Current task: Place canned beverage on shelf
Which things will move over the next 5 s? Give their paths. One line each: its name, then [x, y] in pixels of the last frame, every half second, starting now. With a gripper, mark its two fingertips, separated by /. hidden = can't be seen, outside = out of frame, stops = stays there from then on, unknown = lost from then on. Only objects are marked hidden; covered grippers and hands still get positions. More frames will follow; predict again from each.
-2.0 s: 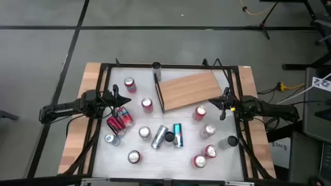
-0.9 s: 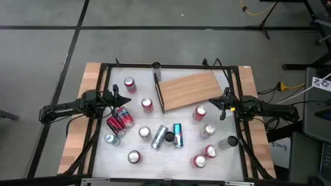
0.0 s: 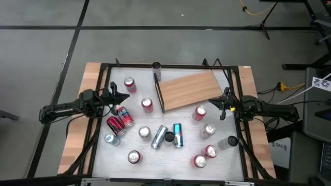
robot's left gripper: [130, 95]/[130, 95] [127, 85]/[129, 89] [126, 83]/[129, 90] [125, 81]/[129, 89] [121, 74]/[126, 84] [128, 68]/[136, 80] [129, 74]/[133, 86] [129, 77]/[132, 88] stops

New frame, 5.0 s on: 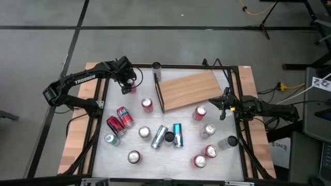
red soda can: [130, 85] [136, 69] [151, 62] [161, 65] [162, 72] [163, 78] stops
robot's left gripper: [129, 79]/[131, 87] [131, 64]/[135, 72] [147, 48]/[151, 57] [162, 62]/[164, 70] [164, 71]/[165, 79] [164, 73]/[166, 81] [163, 73]/[165, 82] [164, 73]/[166, 82] [164, 72]/[166, 81] stops

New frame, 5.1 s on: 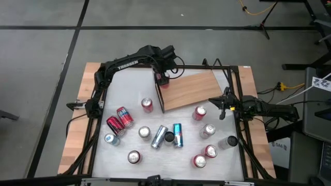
robot's left gripper: [163, 69]/[166, 81] [157, 63]/[160, 76] [150, 72]/[153, 85] [145, 84]/[149, 96] stops
robot's right gripper: [209, 100]/[209, 99] [209, 99]/[210, 96] [214, 98]/[215, 90] [209, 98]/[210, 89] [198, 96]/[199, 86] [194, 105]/[193, 91] [196, 105]/[194, 91] [205, 113]/[197, 102] [208, 115]/[198, 106] stops

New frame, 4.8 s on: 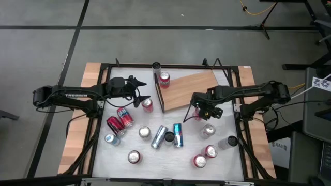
red soda can: [199, 113] [199, 113] [199, 113] [199, 113] [198, 113] [195, 112] [186, 104] [187, 95] [188, 93] stops
robot's right gripper: [207, 115]/[196, 108] [206, 115]/[196, 107] [206, 116]/[196, 107] [205, 115]/[195, 108] [204, 114]/[196, 109] [199, 114]/[193, 107] [190, 107]/[187, 97] [189, 96]/[189, 86] [191, 94]/[192, 85] stops

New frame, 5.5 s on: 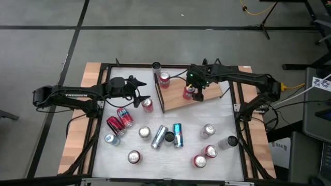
red soda can: [189, 92] [189, 92] [188, 92] [185, 92] [182, 93] [180, 93] [179, 93] stops
robot's right gripper: [192, 95]/[194, 83] [201, 99]/[202, 86] [202, 103]/[203, 91] [191, 103]/[191, 91] [182, 101]/[183, 89] [174, 97]/[177, 86] [173, 95]/[176, 85] [174, 91]/[176, 79] [178, 94]/[179, 81] [180, 96]/[179, 84] [178, 94]/[179, 85]

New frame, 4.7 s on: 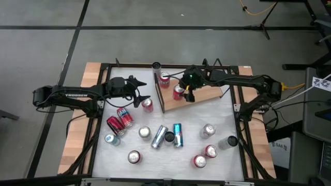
red soda can: [178, 92] [177, 91] [177, 87] [177, 82] stops
robot's right gripper: [179, 95]/[179, 84] [177, 92]/[178, 83] [177, 85]/[179, 75] [178, 78]/[182, 70] [177, 79]/[181, 71] [177, 80]/[180, 72] [177, 80]/[180, 72] [177, 80]/[180, 72] [177, 80]/[180, 72] [176, 81]/[181, 71] [179, 80]/[183, 69]

